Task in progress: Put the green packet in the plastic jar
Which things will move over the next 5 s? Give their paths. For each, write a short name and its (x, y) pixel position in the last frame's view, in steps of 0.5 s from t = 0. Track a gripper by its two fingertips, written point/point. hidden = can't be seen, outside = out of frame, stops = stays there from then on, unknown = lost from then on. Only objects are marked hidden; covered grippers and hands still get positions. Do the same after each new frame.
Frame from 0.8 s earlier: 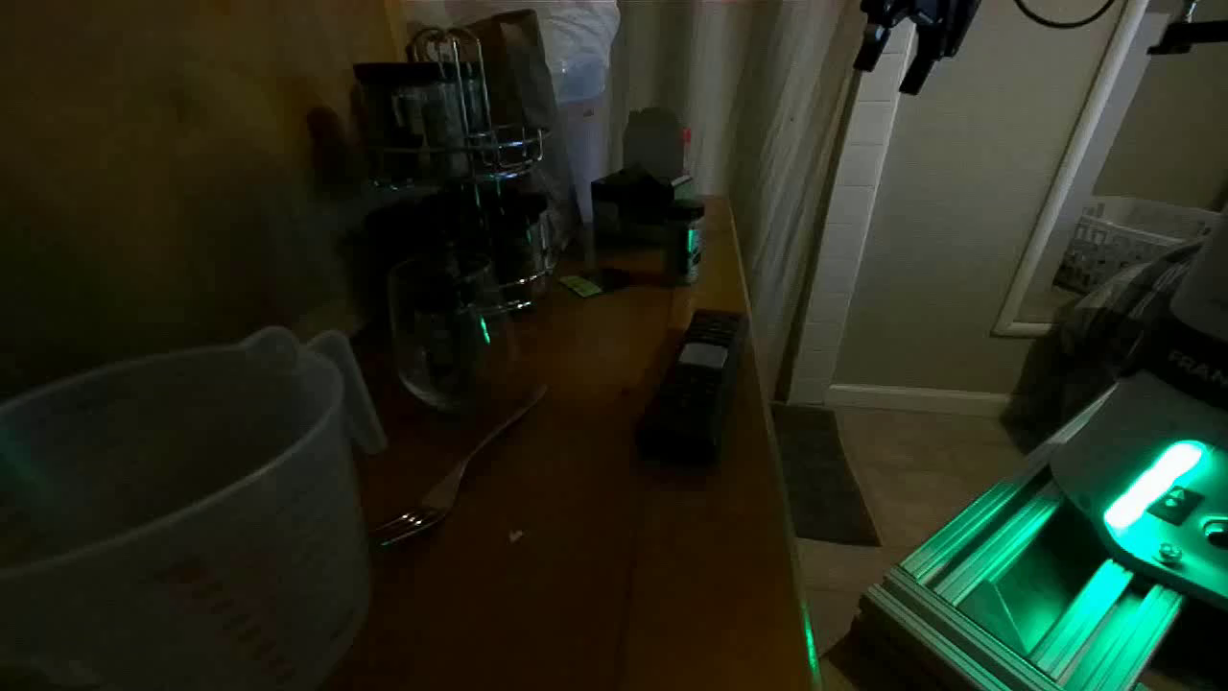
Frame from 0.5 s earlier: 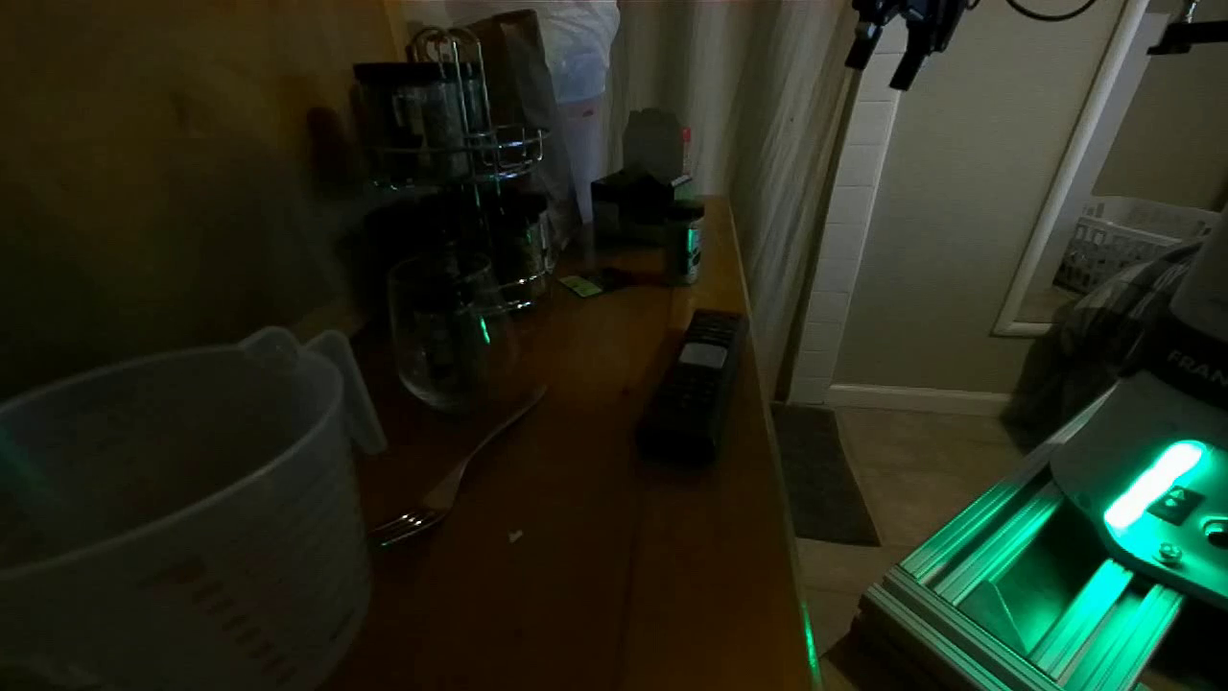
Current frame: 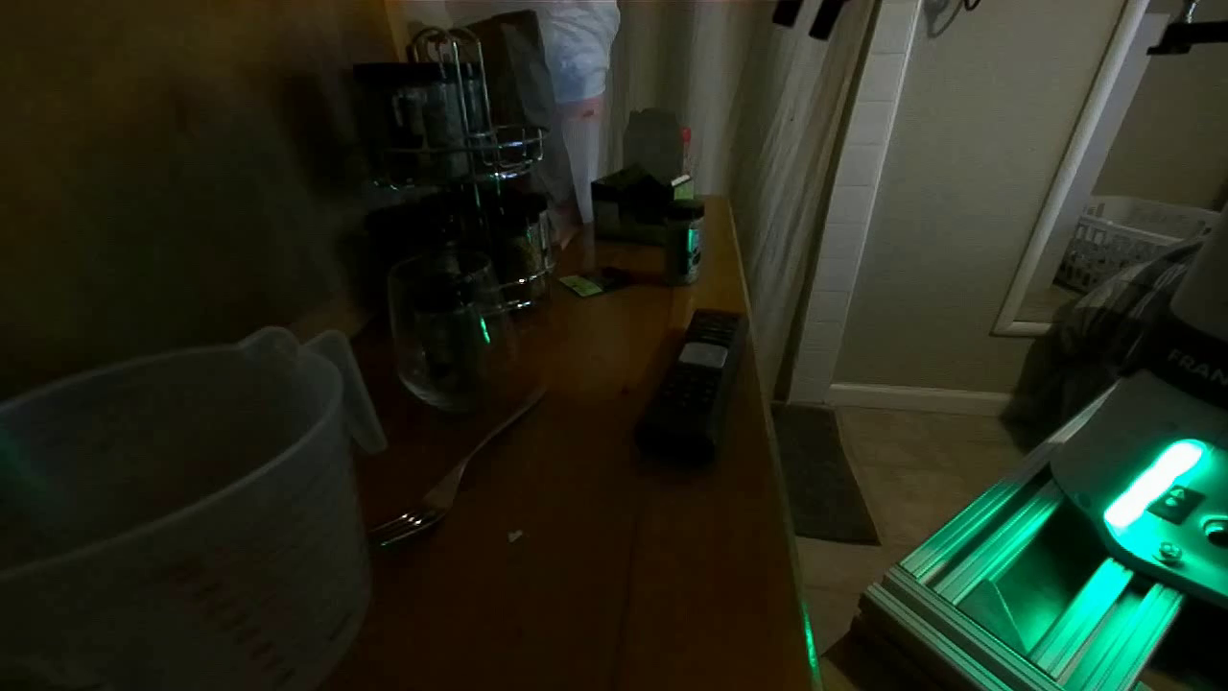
green packet: (597, 282) (597, 282) (597, 282) (597, 282) (597, 282) (598, 280) (596, 279) (587, 279) (597, 260) (620, 214) (627, 129)
gripper: (818, 38)/(784, 27) (684, 20)/(665, 9) (609, 145)/(609, 148) (597, 233)/(596, 246) (586, 232)/(584, 248) (609, 274)/(613, 293) (603, 262)/(600, 287) (595, 268)/(592, 283) (610, 270)/(610, 272) (615, 218)/(614, 219) (640, 139)/(640, 140)

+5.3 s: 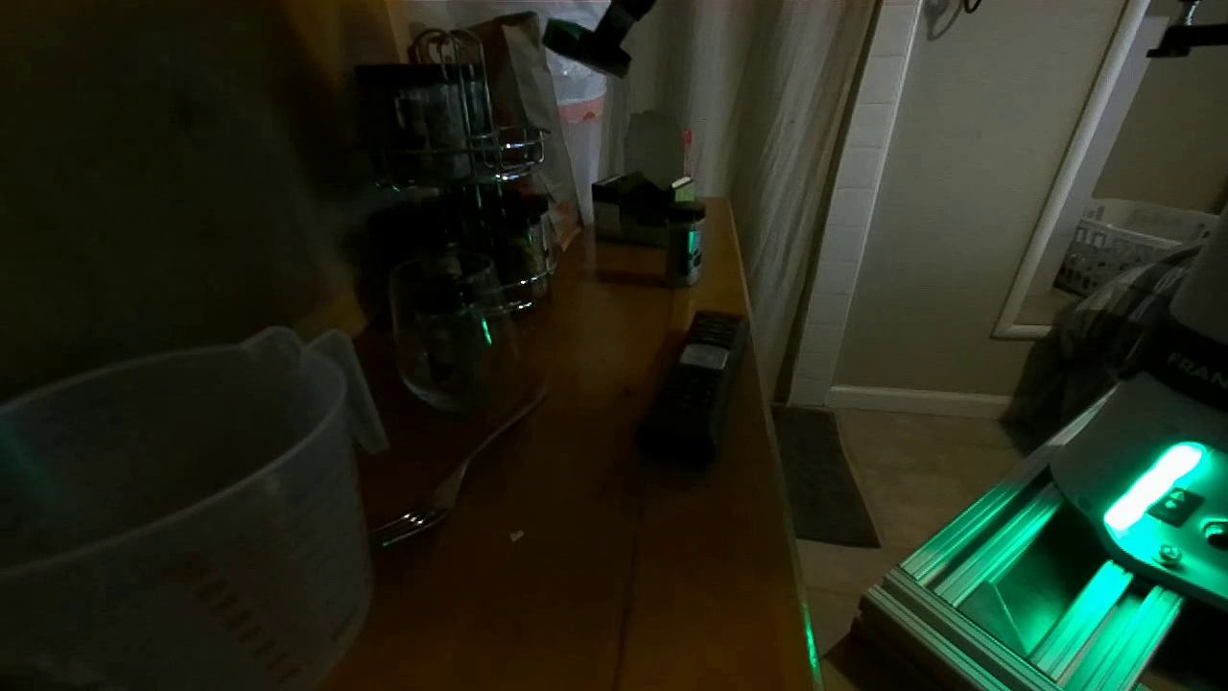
green packet: (585, 48) hidden (288, 8) (208, 46) (128, 84) (53, 119) (46, 117) (39, 115) (42, 122) (117, 441) (156, 611)
gripper: (595, 56)/(595, 56) outside outside (201, 80)/(209, 75) (67, 67)/(71, 65) (42, 117)/(45, 114) outside/(20, 190) outside outside outside (42, 299)/(127, 298)

